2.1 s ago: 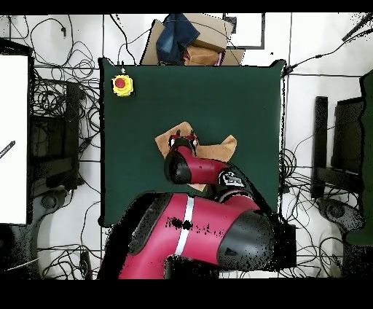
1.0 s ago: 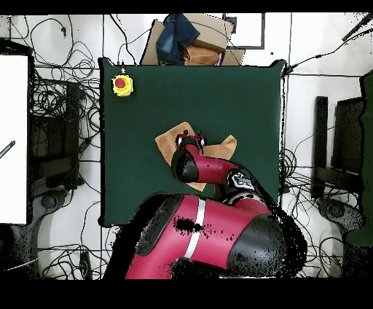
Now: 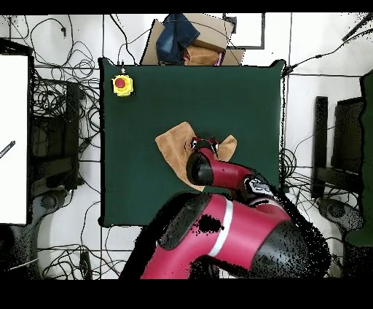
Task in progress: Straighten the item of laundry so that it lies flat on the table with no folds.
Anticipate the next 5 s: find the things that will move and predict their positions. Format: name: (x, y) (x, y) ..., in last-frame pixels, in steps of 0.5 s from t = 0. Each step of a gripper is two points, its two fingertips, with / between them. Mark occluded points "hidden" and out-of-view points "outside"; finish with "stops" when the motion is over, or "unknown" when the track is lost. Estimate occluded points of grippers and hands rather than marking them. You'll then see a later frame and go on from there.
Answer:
robot gripper: (198, 138)/(212, 138) (202, 139)/(215, 140) (195, 143)/(208, 144) (197, 145)/(209, 146) (200, 145)/(212, 146) (200, 145)/(213, 146) (205, 147)/(217, 148) (208, 147)/(220, 148) (209, 147)/(221, 148) (209, 147)/(221, 148) (212, 148)/(225, 149)

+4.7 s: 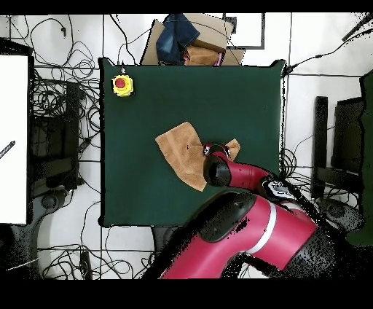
robot gripper: (209, 147)/(221, 148) (214, 148)/(227, 149) (219, 148)/(231, 149) (219, 148)/(231, 149) (218, 148)/(230, 148) (218, 147)/(230, 148) (217, 146)/(230, 146) (220, 142)/(233, 141) (225, 141)/(238, 140) (229, 142)/(242, 142) (229, 142)/(242, 142)

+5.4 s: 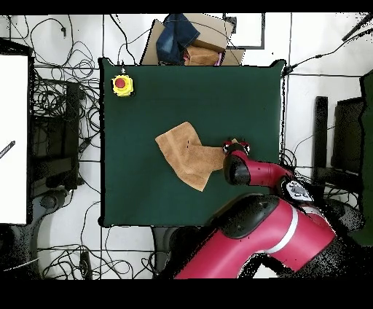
robot gripper: (228, 142)/(241, 142) (228, 141)/(241, 141) (228, 142)/(241, 142) (228, 143)/(241, 143) (227, 147)/(240, 147) (226, 152)/(238, 152) (225, 154)/(237, 154) (225, 154)/(237, 154) (225, 154)/(237, 154) (226, 154)/(236, 154) (228, 154)/(234, 154)

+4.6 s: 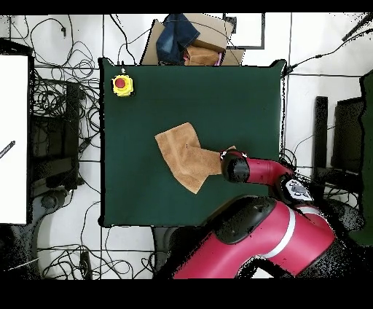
robot gripper: (226, 154)/(236, 154) (229, 154)/(233, 154) (230, 154)/(233, 154) (230, 151)/(233, 151) (230, 148)/(233, 148) (232, 147)/(235, 147) (233, 147)/(235, 147) (231, 146)/(234, 146) (233, 147)/(236, 147) (237, 145)/(240, 145) (241, 146)/(244, 146)

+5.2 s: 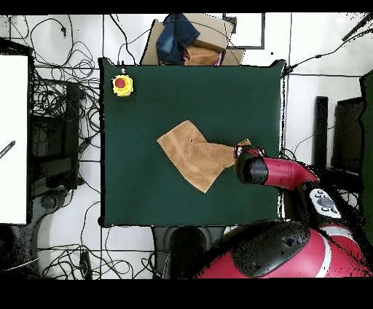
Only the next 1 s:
tan towel: (200, 156) (205, 154) (215, 154)
robot gripper: (242, 147)/(245, 147) (249, 145)/(252, 145) (259, 147)/(262, 148)

